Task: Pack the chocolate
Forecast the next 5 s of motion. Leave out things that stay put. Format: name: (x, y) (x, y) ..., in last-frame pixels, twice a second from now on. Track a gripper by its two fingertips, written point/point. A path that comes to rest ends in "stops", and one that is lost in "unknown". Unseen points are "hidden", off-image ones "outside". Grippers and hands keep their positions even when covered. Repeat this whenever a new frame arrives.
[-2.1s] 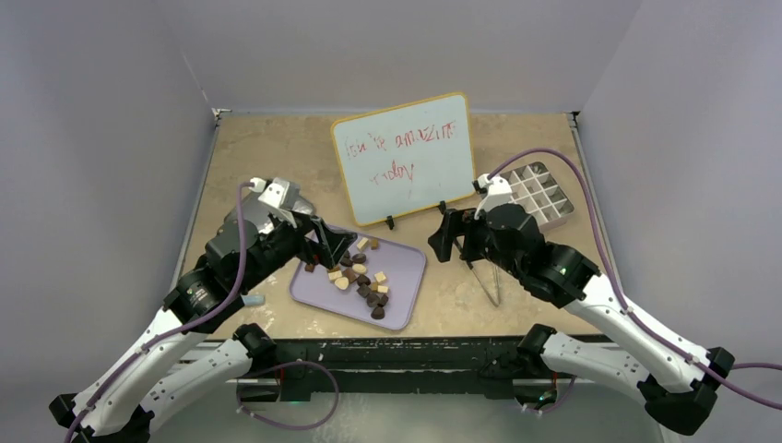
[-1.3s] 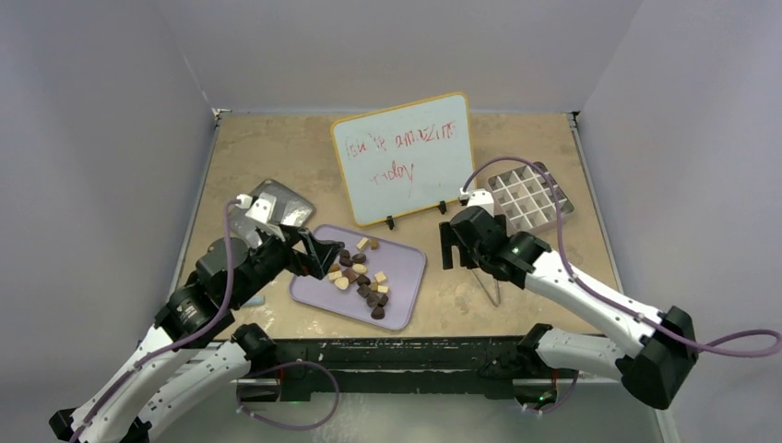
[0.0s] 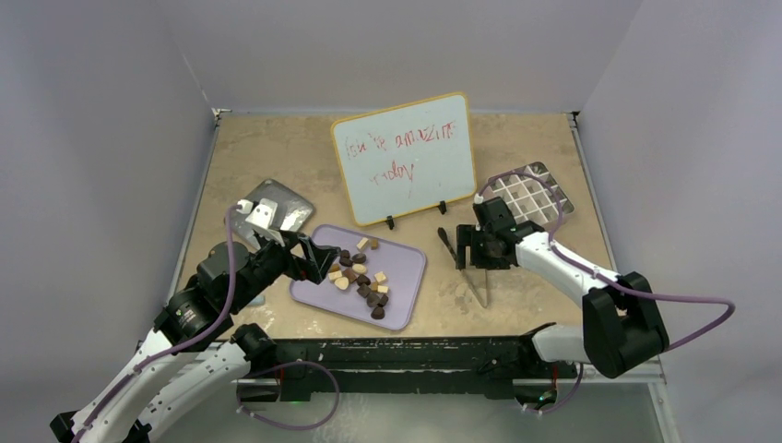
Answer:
black-tipped metal tongs: (474, 266) (468, 267) (466, 268) (466, 268) (466, 267) (466, 268) (465, 269) (463, 270) (465, 271) (456, 267) (435, 259)
robot's left gripper: (306, 234)/(339, 248) (306, 234)/(339, 248) (304, 234)/(337, 248) (304, 235)/(337, 248) (305, 235)/(337, 248) (305, 235)/(337, 248) (305, 235)/(337, 248) (305, 235)/(337, 248) (305, 235)/(337, 248) (319, 236)/(350, 246) (360, 212)/(389, 222)
robot's right gripper: (457, 266)/(485, 266) (452, 270)/(480, 270) (452, 277)/(480, 274) (452, 273)/(477, 271) (452, 273)/(476, 272) (451, 275)/(477, 274) (452, 275)/(474, 275) (452, 279)/(478, 279) (455, 279)/(474, 278) (456, 279)/(471, 278) (428, 279)/(439, 275)

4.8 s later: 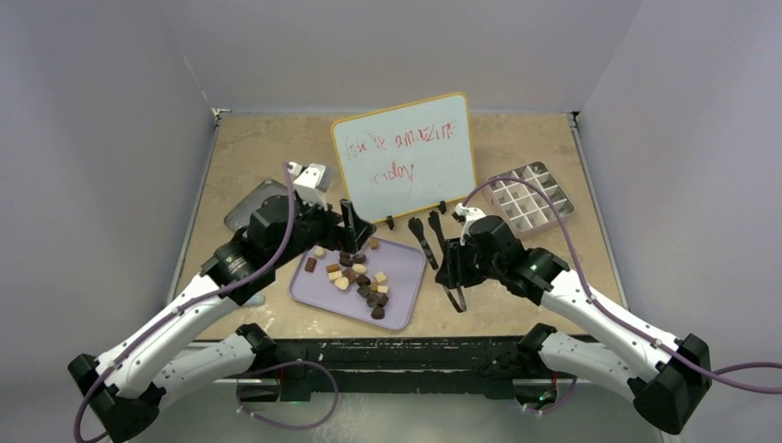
black-tipped metal tongs: (440, 259) (428, 259) (423, 260) (420, 261) (417, 262) (413, 277) (408, 297) (410, 306) (411, 307) (407, 304) (403, 301)
robot's left gripper: (343, 217)/(373, 227) (373, 212)/(401, 223) (370, 228)/(397, 237) (361, 244)/(385, 252) (318, 233)/(351, 244) (289, 234)/(327, 241) stops
robot's right gripper: (437, 278)/(450, 274) (420, 278)/(430, 273) (421, 276)/(430, 270) (424, 269)/(434, 263) (425, 270)/(437, 263) (412, 299)/(422, 290) (410, 307)/(420, 298) (414, 314)/(423, 305) (415, 315)/(424, 307) (411, 317)/(420, 308) (408, 312)/(417, 304)

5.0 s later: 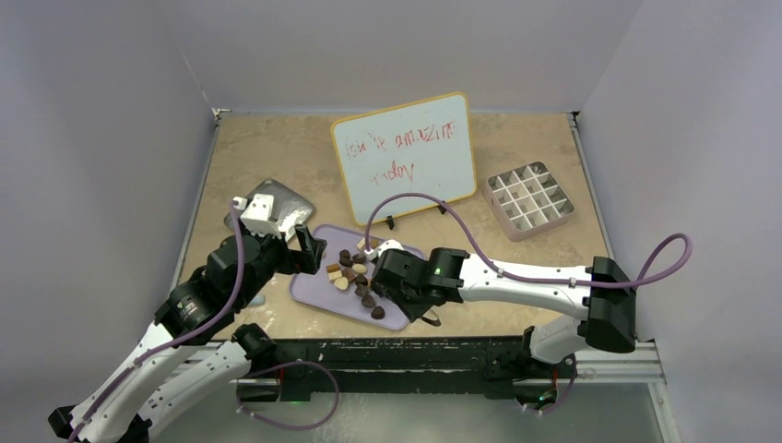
black-tipped metal tongs: (403, 301) (406, 300) (408, 300) (404, 297) (402, 295) (413, 289) (456, 269) (465, 284) stops
robot's right gripper: (409, 311)/(417, 303) (414, 309)/(422, 302) (412, 309)/(425, 298) (406, 306)/(417, 297) (407, 305)/(416, 297) (412, 294)/(421, 288) (460, 274)/(470, 272) (463, 294)/(478, 292) (452, 298)/(481, 296) (454, 292)/(482, 291) (454, 289)/(479, 290)

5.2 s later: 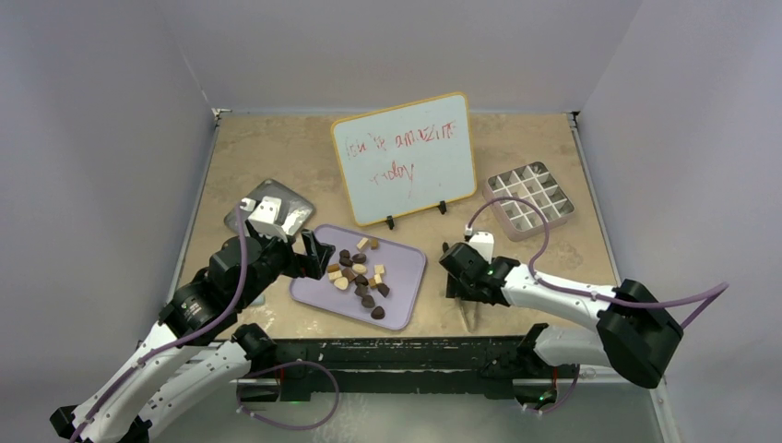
black-tipped metal tongs: (463, 286) (464, 286) (464, 286) (464, 286) (465, 285) (444, 272) (418, 270) (408, 271) (405, 274) (404, 286) (407, 296)
robot's left gripper: (296, 237)/(333, 247) (296, 237)/(333, 246) (296, 237)/(333, 246) (296, 237)/(333, 246) (297, 237)/(333, 246) (317, 226)/(352, 234) (352, 216)/(384, 225) (346, 240)/(377, 246) (321, 233)/(355, 241) (298, 235)/(336, 244) (297, 235)/(334, 244)
robot's right gripper: (454, 290)/(477, 291) (454, 289)/(477, 292) (455, 295)/(480, 297) (456, 295)/(478, 296) (461, 296)/(476, 296) (442, 278)/(456, 275) (403, 289)/(413, 281) (403, 282)/(413, 274) (407, 285)/(418, 276) (410, 297)/(418, 287) (409, 303)/(418, 293)

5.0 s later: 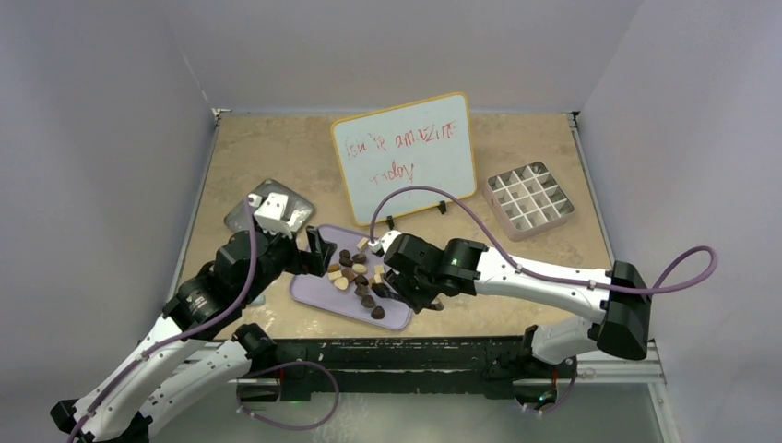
black-tipped metal tongs: (407, 296) (408, 294) (437, 263) (470, 227) (515, 207) (526, 213) (525, 219) (523, 223) (499, 233) (444, 260) (414, 277)
robot's right gripper: (409, 303)/(418, 293) (412, 299)/(416, 295) (426, 276)/(431, 273) (466, 234)/(471, 232) (522, 217)/(528, 218) (524, 231)/(530, 231) (523, 237)/(530, 237) (523, 236)/(534, 237) (494, 235)/(503, 235) (441, 267)/(449, 263) (417, 284)/(426, 276)

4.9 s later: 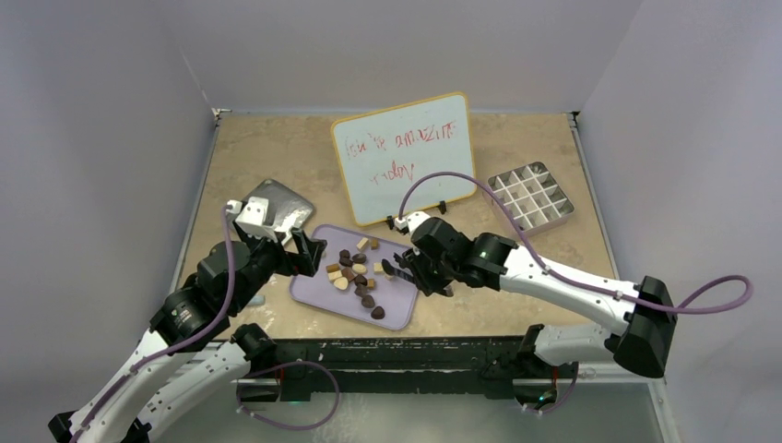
black-tipped metal tongs: (414, 277) (411, 280) (412, 281) (455, 249) (497, 220) (528, 213) (535, 213) (535, 213) (525, 217) (476, 240) (436, 259)
robot's right gripper: (418, 283)/(427, 276) (414, 287)/(424, 279) (416, 287)/(421, 282) (431, 266)/(437, 262) (499, 227)/(507, 226) (532, 226)/(540, 227) (532, 231)/(540, 232) (529, 230)/(543, 232) (520, 229)/(532, 230) (474, 246)/(484, 244) (434, 270)/(443, 264)

